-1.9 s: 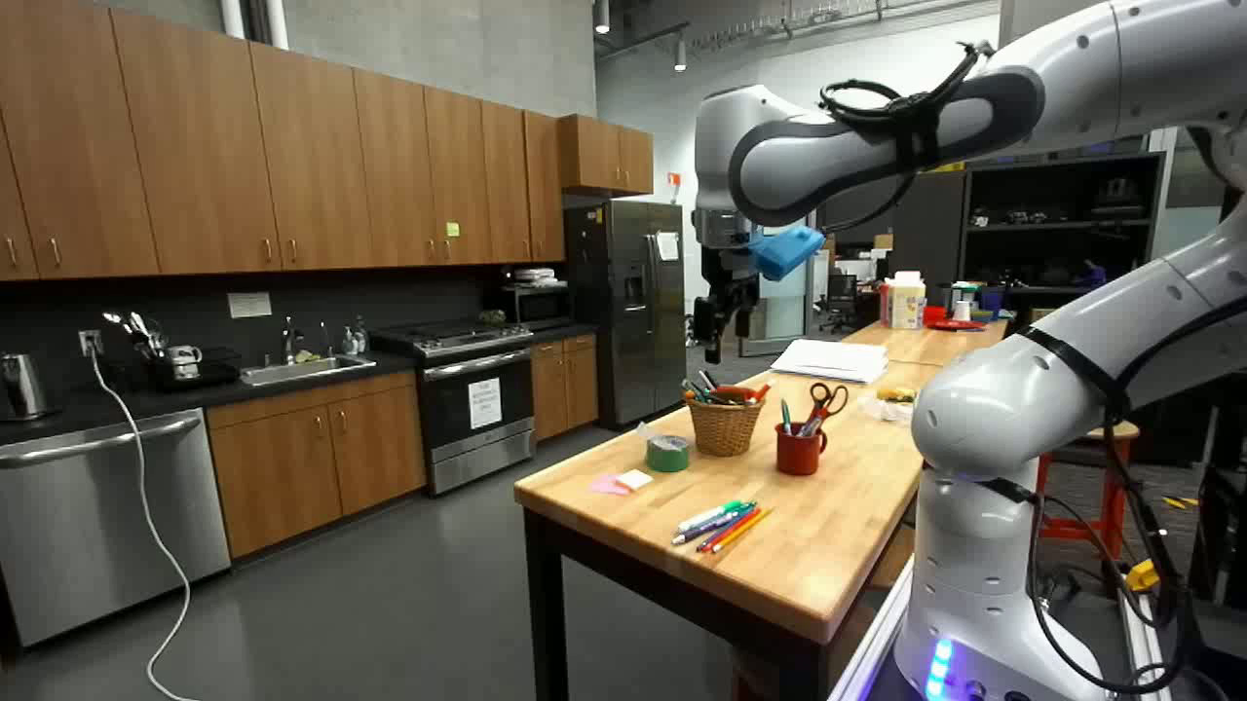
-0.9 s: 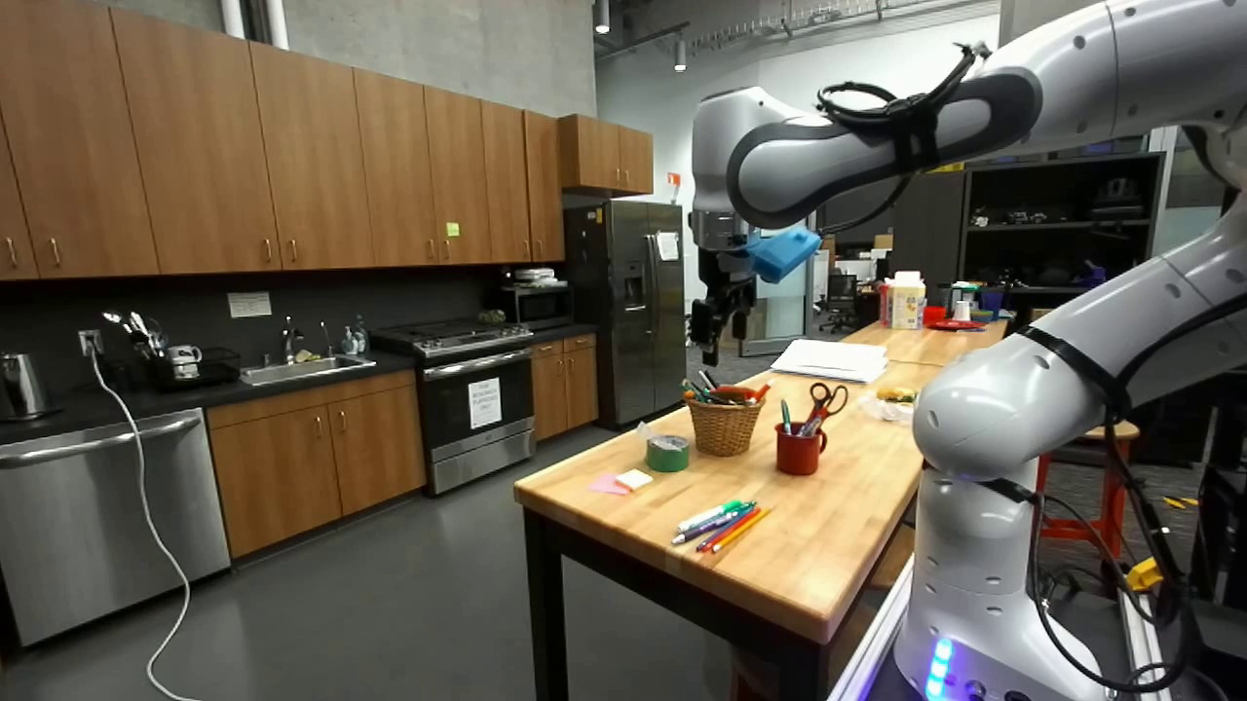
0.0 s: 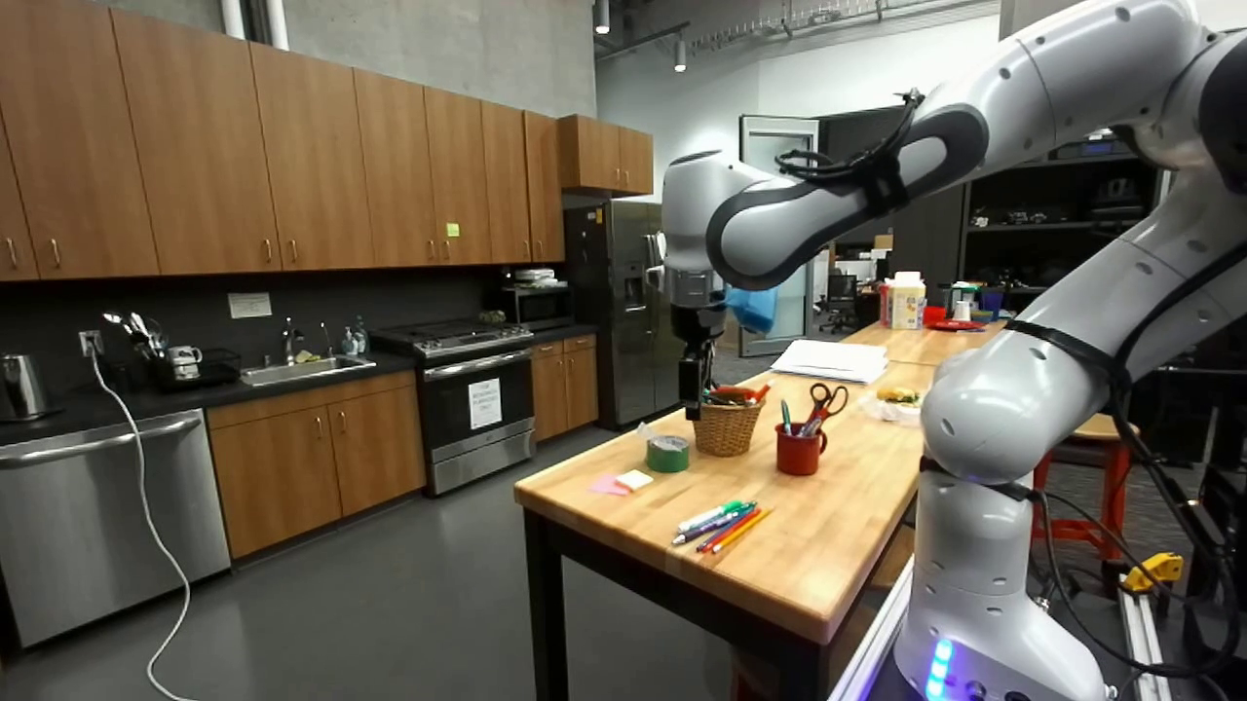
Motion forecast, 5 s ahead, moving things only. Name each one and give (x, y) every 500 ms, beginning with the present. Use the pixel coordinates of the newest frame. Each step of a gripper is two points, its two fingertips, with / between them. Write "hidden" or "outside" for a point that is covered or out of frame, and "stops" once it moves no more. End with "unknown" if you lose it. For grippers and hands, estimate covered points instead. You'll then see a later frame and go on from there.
gripper: (702, 389)/(692, 419) (687, 410)/(693, 439) (673, 421)/(689, 449) (672, 435)/(693, 462) (680, 447)/(703, 472) (681, 448)/(704, 473) (681, 450)/(704, 475) (686, 466)/(709, 489) (680, 485)/(706, 508) (681, 495)/(709, 517) (684, 495)/(712, 517)

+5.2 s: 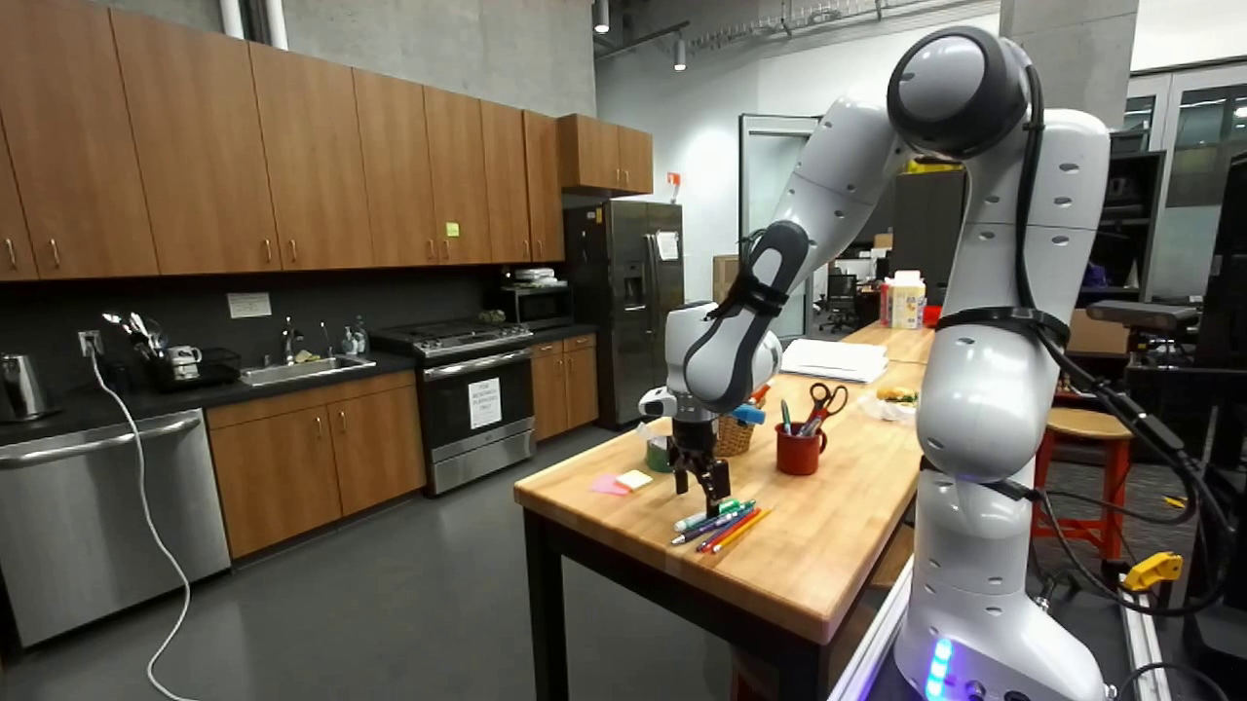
white marker with green cap: (707, 514) (705, 514) (705, 514) (704, 512) (698, 509) (690, 504) (683, 493) (679, 470) (678, 437) (677, 409) (683, 389)
gripper: (682, 495)/(711, 517) (682, 497)/(711, 520) (683, 498)/(711, 520) (683, 494)/(710, 517) (684, 494)/(707, 515) (689, 499)/(705, 512) (688, 492)/(692, 497) (681, 473)/(685, 478) (683, 441)/(683, 446) (683, 413)/(682, 418) (688, 389)/(685, 394)

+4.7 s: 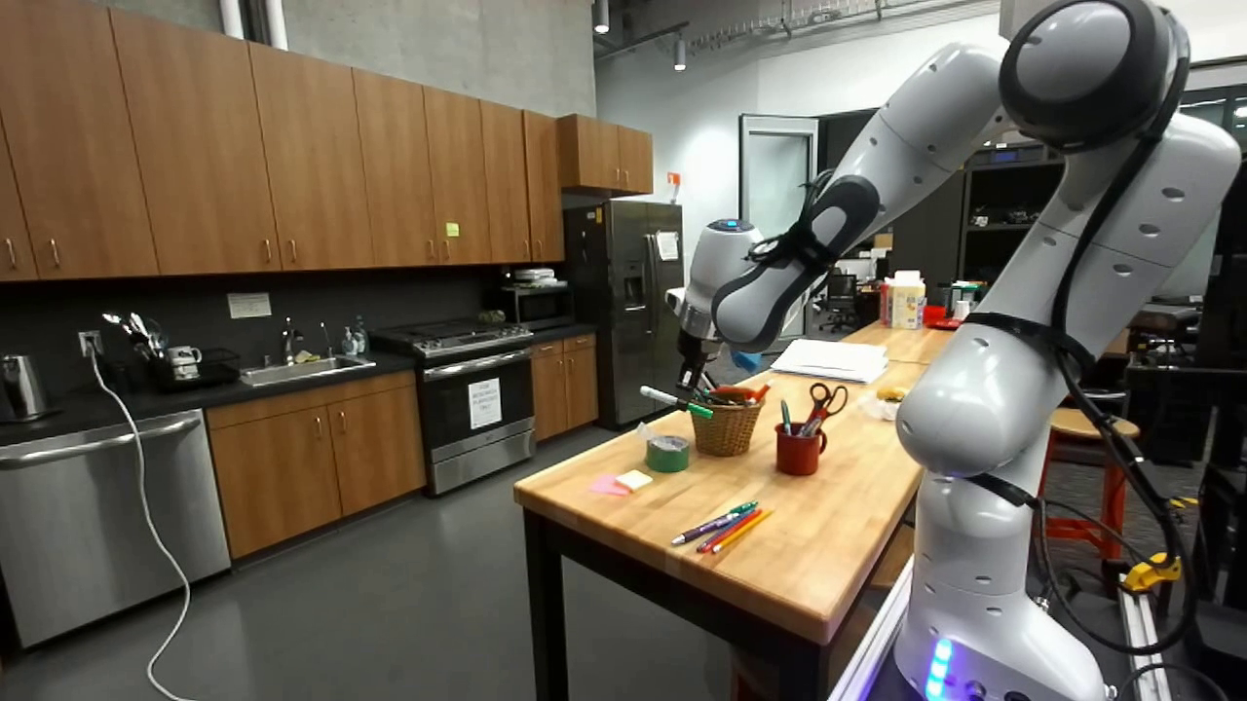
white marker with green cap: (676, 401) (687, 383) (699, 370) (708, 361) (709, 358) (704, 364) (698, 373) (695, 380) (697, 378) (691, 375) (688, 373)
gripper: (682, 406)/(680, 410) (692, 383)/(689, 388) (703, 374)/(698, 378) (717, 364)/(712, 369) (717, 356)/(713, 361) (707, 365)/(704, 370) (700, 377)/(698, 382) (701, 381)/(698, 386) (704, 380)/(701, 384) (697, 376)/(694, 380) (691, 375)/(688, 379)

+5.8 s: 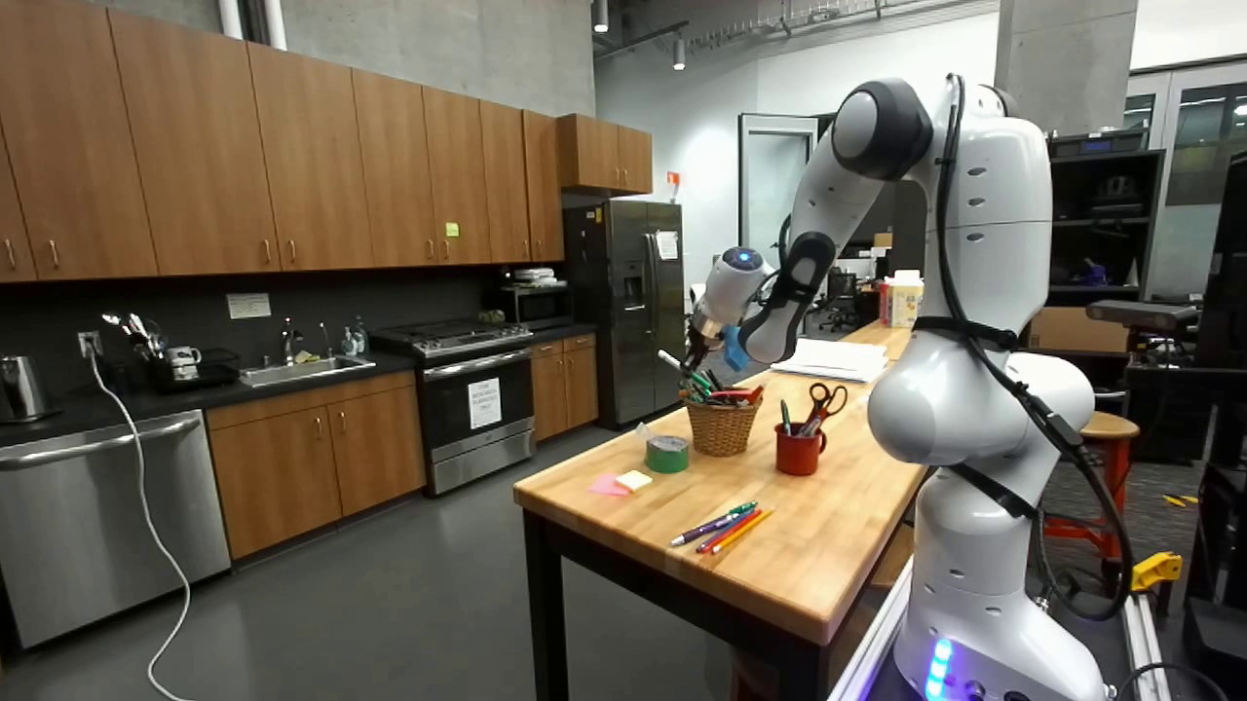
white marker with green cap: (686, 370) (686, 373) (683, 374) (677, 382) (670, 405) (662, 428) (659, 440) stops
gripper: (689, 372)/(686, 376) (693, 375)/(689, 379) (687, 376)/(683, 379) (680, 377)/(676, 380) (690, 382)/(682, 387) (702, 374)/(682, 387) (701, 359)/(677, 377) (684, 357)/(660, 377) (654, 372)/(632, 395) (651, 391)/(633, 414) (642, 398)/(631, 420)

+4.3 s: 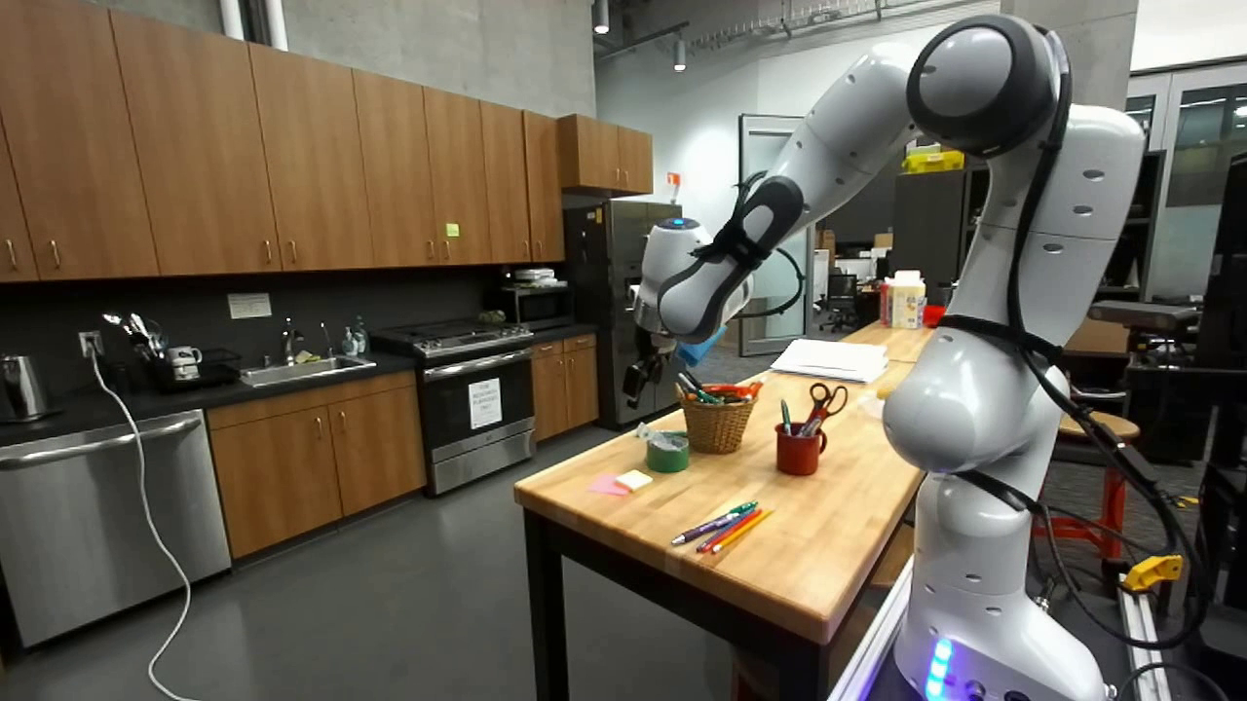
gripper: (653, 384)/(632, 407) (645, 395)/(631, 418) (644, 394)/(635, 415) (647, 388)/(642, 406) (650, 393)/(646, 409) (652, 399)/(648, 412) (650, 403)/(648, 416) (649, 409)/(648, 423) (649, 415)/(648, 430) (651, 422)/(650, 435) (652, 429)/(651, 434)

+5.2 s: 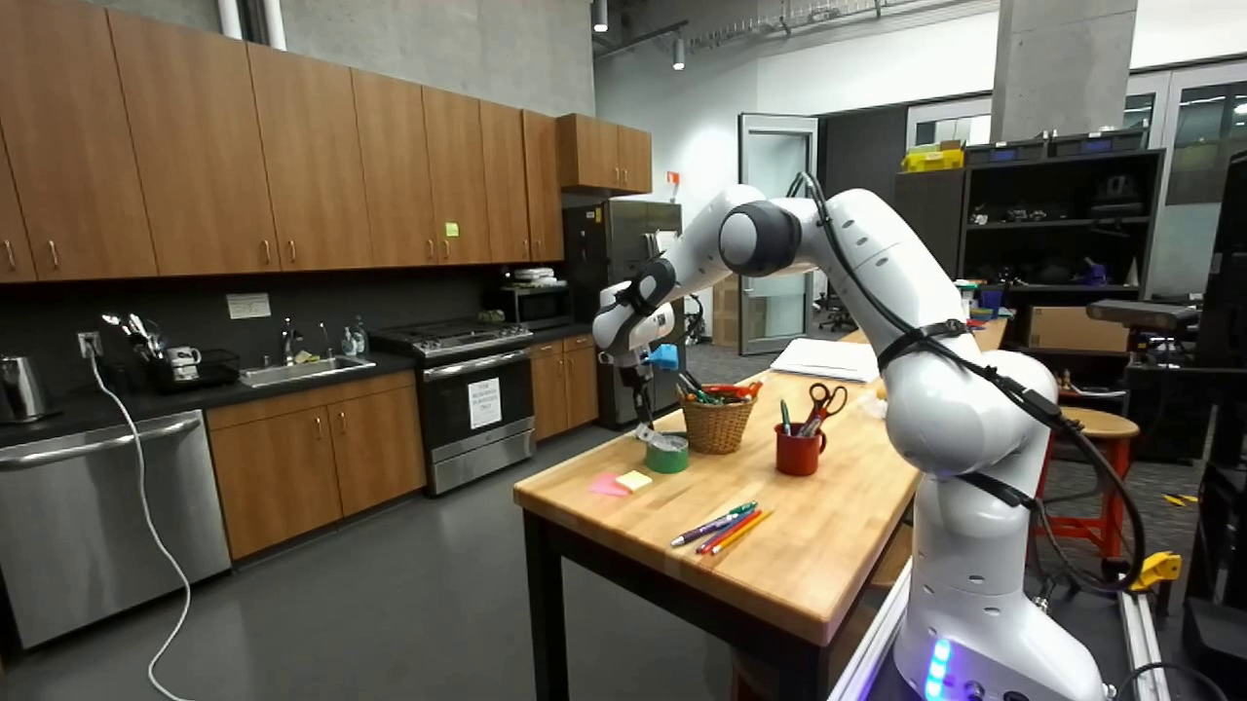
white marker with green cap: (659, 440) (659, 440) (661, 436) (651, 423) (627, 399) (618, 383) (631, 368) (649, 357) (659, 358) (669, 359) (676, 360)
gripper: (652, 431)/(651, 433) (652, 430)/(652, 438) (652, 435)/(652, 437) (639, 423)/(639, 426) (617, 397)/(616, 400) (602, 375)/(601, 379) (620, 363)/(618, 367) (640, 341)/(637, 344) (663, 341)/(660, 345) stops

